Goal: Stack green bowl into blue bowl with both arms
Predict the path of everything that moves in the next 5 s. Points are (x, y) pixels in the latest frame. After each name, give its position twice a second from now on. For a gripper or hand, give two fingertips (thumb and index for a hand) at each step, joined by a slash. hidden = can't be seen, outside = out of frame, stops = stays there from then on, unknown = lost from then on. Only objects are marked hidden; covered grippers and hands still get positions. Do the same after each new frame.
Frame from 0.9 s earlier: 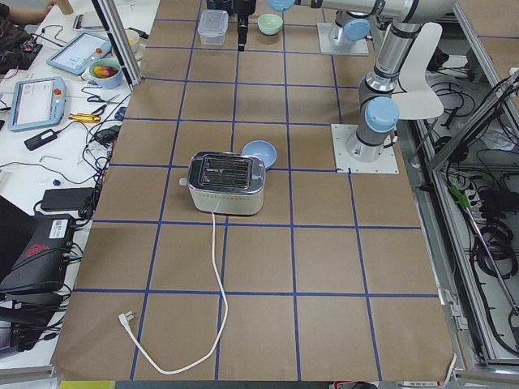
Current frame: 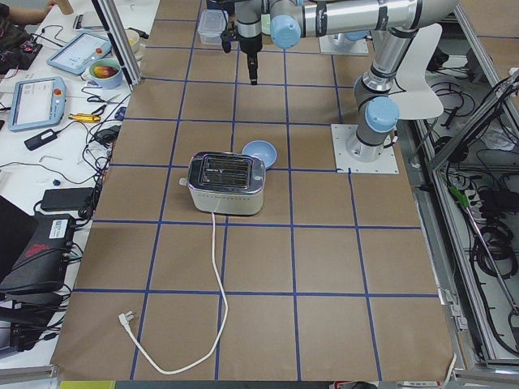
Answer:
blue bowl: (259, 155) (259, 155) (259, 155) (259, 155) (254, 144) (245, 102) (248, 76) stops
robot's left gripper: (254, 86)/(254, 70) (260, 125)/(258, 109) (261, 144)/(259, 129) (263, 147)/(263, 143) (253, 138)/(253, 137) (245, 89)/(245, 88) (249, 67)/(249, 66) (245, 66)/(244, 60) (230, 64)/(232, 50) (234, 60)/(236, 43) (234, 56)/(236, 39)
robot's right gripper: outside outside outside outside outside outside outside (264, 8)/outside (268, 19)/(269, 12) (274, 22)/(274, 18) (273, 17)/(273, 17)

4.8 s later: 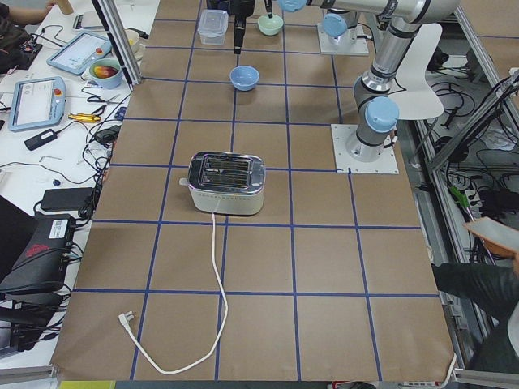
green bowl: (270, 23) (259, 26) (249, 28) (242, 48) (243, 64) (244, 71) stops
human hand on the left: outside outside outside (441, 156)/(435, 161) (430, 127)/(426, 134) (422, 112)/(419, 119) stops
human hand on the right: outside outside outside outside outside outside outside outside (457, 46)/(459, 54) (449, 55)/(450, 63) (438, 66)/(438, 74)
robot's right gripper: (274, 19)/(274, 19) (265, 7)/(265, 7) (253, 15)/(253, 15) (248, 45)/(248, 44) (249, 59)/(249, 59) (250, 64)/(250, 64) (248, 64)/(250, 60) (245, 35)/(250, 25) (258, 8)/outside outside outside

